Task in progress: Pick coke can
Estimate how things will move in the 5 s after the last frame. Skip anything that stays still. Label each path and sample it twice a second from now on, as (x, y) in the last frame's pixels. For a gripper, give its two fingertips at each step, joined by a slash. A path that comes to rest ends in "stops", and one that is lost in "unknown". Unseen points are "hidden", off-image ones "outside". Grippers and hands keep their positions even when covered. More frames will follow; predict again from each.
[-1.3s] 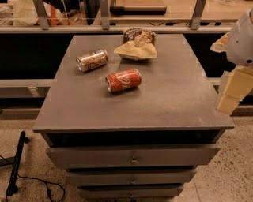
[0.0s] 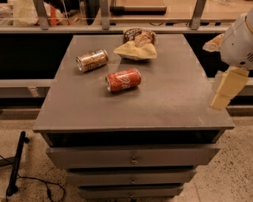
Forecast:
robot gripper: (214, 108)/(203, 47) (206, 105)/(201, 49) (195, 102)/(197, 52) (179, 100)/(180, 53) (169, 97)/(166, 51) (163, 92)/(155, 48) (155, 89)/(144, 46) (147, 87)/(134, 45) (142, 93)/(126, 49) (135, 98)/(119, 58) (130, 101)/(116, 64)

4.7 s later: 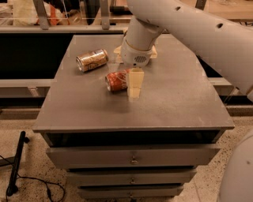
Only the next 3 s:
red coke can: (123, 80) (123, 80) (126, 83) (127, 81) (130, 77) (142, 67) (152, 59)
robot gripper: (133, 100)/(117, 61) (129, 101)/(115, 66) (124, 97)/(116, 74) (124, 94)/(117, 72) (126, 88)/(120, 66) (136, 77)/(131, 57) (144, 66)/(142, 49)

